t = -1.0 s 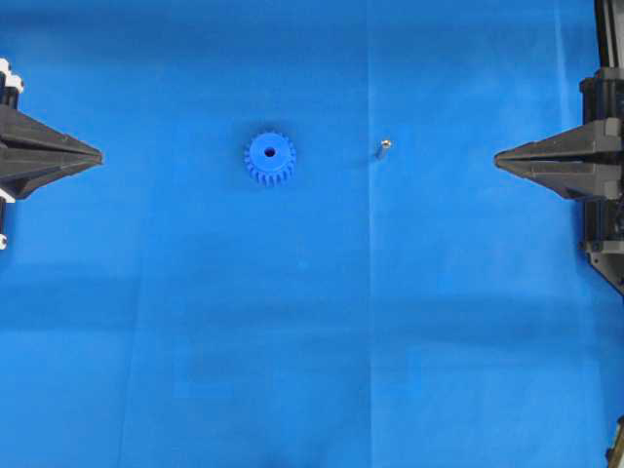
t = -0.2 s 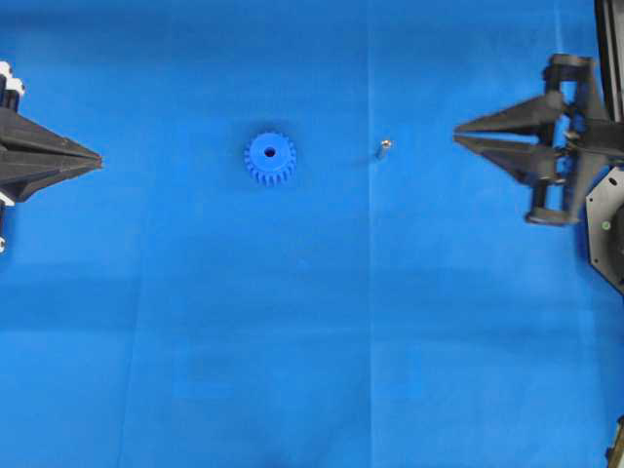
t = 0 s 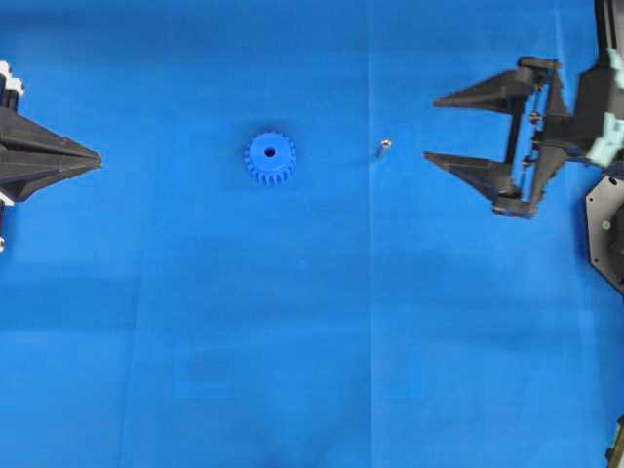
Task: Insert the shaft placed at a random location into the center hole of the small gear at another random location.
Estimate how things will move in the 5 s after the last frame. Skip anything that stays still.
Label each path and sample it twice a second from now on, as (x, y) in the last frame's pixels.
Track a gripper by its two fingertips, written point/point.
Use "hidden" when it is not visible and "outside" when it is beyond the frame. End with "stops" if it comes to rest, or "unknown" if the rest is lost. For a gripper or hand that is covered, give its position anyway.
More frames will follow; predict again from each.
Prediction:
small metal shaft: (384, 148) (384, 148) (384, 148) (384, 146) (386, 141) (380, 135) (353, 137) (283, 136) (267, 142) (265, 144) (263, 138)
robot's right gripper: (427, 154)/(440, 95) (387, 156)/(404, 110) (375, 156)/(394, 116) (383, 139)/(386, 134) (383, 137)/(386, 132) (387, 131)/(389, 126) (345, 134)/(347, 128) (268, 131)/(270, 125) (262, 136)/(264, 130) (261, 139)/(263, 134) (259, 132)/(261, 126)

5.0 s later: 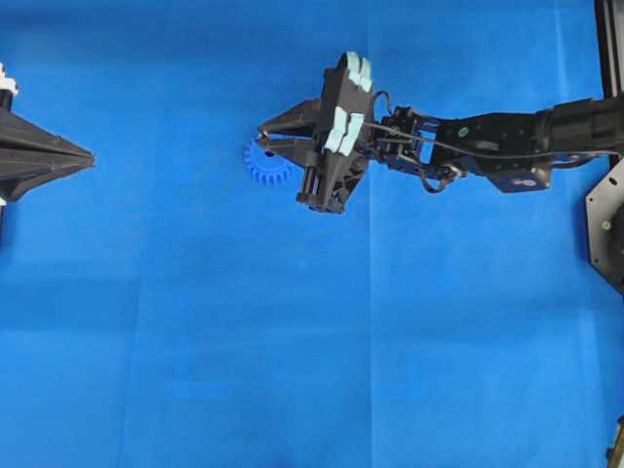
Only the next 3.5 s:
small metal shaft: (263, 137) (265, 142) (268, 146) (270, 150) stops
robot's right gripper: (259, 132)/(261, 126) (259, 132)/(261, 126) (263, 140)/(266, 135) (265, 145)/(267, 140) (263, 149)/(268, 136) (250, 156)/(268, 110) (251, 146)/(268, 97) (282, 157)/(298, 106)

